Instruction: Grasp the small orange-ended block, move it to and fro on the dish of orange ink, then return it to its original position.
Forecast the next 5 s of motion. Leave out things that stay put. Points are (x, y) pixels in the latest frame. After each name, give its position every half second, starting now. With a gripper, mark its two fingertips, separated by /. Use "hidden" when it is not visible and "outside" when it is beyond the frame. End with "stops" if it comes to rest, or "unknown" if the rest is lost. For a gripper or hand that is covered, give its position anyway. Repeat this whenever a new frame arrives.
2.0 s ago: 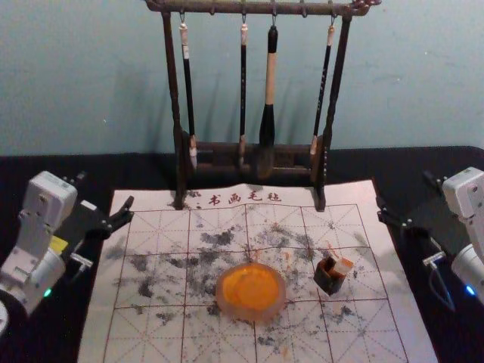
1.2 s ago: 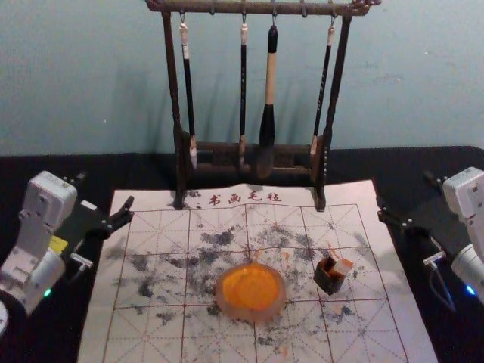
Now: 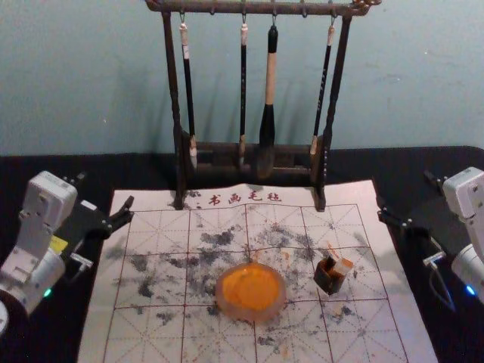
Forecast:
robot's right gripper: (381, 197)/(425, 173) (393, 173)/(440, 148) (382, 211)/(424, 180) (368, 262)/(401, 224) (355, 274)/(385, 236) (345, 275)/(373, 236) (339, 275)/(366, 237) (337, 275)/(364, 237) (338, 275)/(364, 236) (341, 268)/(359, 241) (348, 260)/(355, 250)

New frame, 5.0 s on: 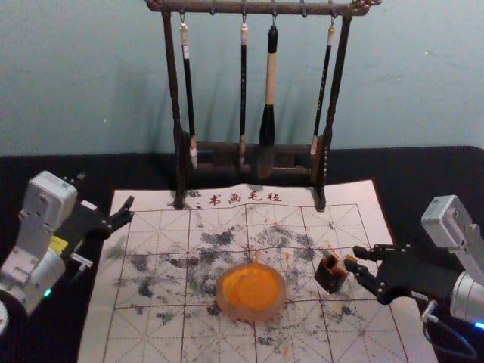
small orange-ended block: (340, 270) (341, 268) (341, 268) (340, 268) (345, 256) (340, 228) (313, 231) (285, 251) (270, 265) (260, 276) (253, 282)
robot's right gripper: (348, 260)/(355, 250) (352, 257)/(354, 254) (352, 257)/(354, 254) (349, 259)/(352, 255) (356, 248)/(359, 244) (356, 218)/(359, 214) (322, 219)/(324, 214) (292, 241)/(293, 236) (271, 256)/(273, 251) (260, 267)/(262, 261) (255, 277)/(256, 272)

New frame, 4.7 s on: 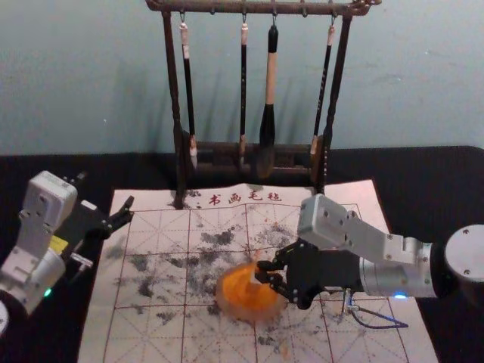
small orange-ended block: (256, 281) (252, 282) (248, 284) (256, 275) (266, 277) (267, 288) (258, 290) (256, 283) (258, 275) (265, 275) (270, 280)
robot's right gripper: (258, 272)/(259, 267) (253, 278)/(254, 272) (252, 275)/(253, 270) (258, 265)/(259, 260) (269, 267)/(270, 262) (270, 280)/(271, 274) (260, 283)/(260, 277) (255, 274)/(256, 269) (260, 265)/(261, 260) (270, 262)/(271, 257) (273, 271)/(274, 266)

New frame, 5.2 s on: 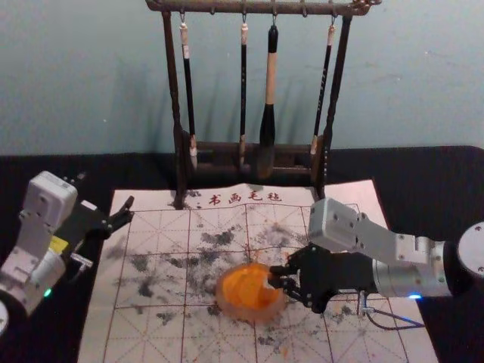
small orange-ended block: (268, 286) (258, 292) (253, 282) (260, 275) (266, 274) (268, 283) (261, 288) (255, 278) (256, 276) (259, 279) (263, 281)
robot's right gripper: (271, 278)/(272, 272) (260, 285)/(261, 280) (256, 273)/(257, 268) (261, 263)/(262, 258) (269, 263)/(270, 258) (271, 275)/(272, 270) (261, 283)/(262, 277) (256, 271)/(256, 266) (262, 261)/(263, 255) (272, 264)/(273, 258) (270, 273)/(271, 267)

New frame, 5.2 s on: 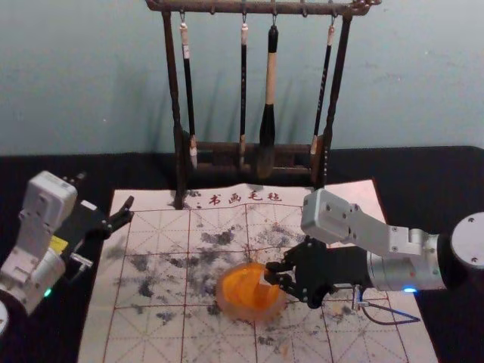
small orange-ended block: (265, 282) (267, 276) (285, 259) (321, 247) (342, 253) (347, 258) (345, 259) (340, 258) (339, 258) (336, 264) (335, 268)
robot's right gripper: (267, 274)/(268, 268) (268, 268)/(269, 263) (289, 250)/(290, 245) (331, 235)/(333, 230) (353, 242)/(355, 237) (356, 248)/(358, 243) (352, 247)/(354, 243) (348, 244)/(350, 239) (346, 245)/(348, 241) (342, 251)/(344, 247) (339, 260)/(341, 256)

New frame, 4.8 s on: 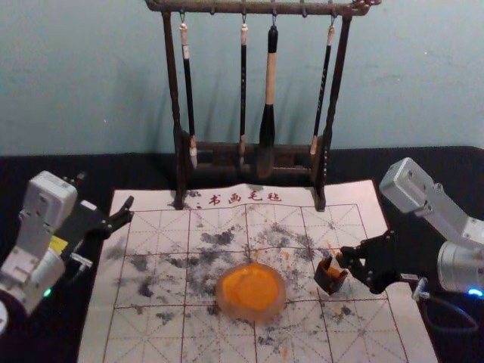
robot's right gripper: (340, 256)/(343, 252) (338, 262)/(340, 258) (337, 263)/(339, 259) (336, 264)/(338, 260) (336, 264)/(339, 260) (334, 267)/(339, 258) (328, 276)/(342, 248) (325, 283)/(346, 242) (326, 245)/(354, 205) (374, 209)/(418, 180) (392, 226)/(436, 201)

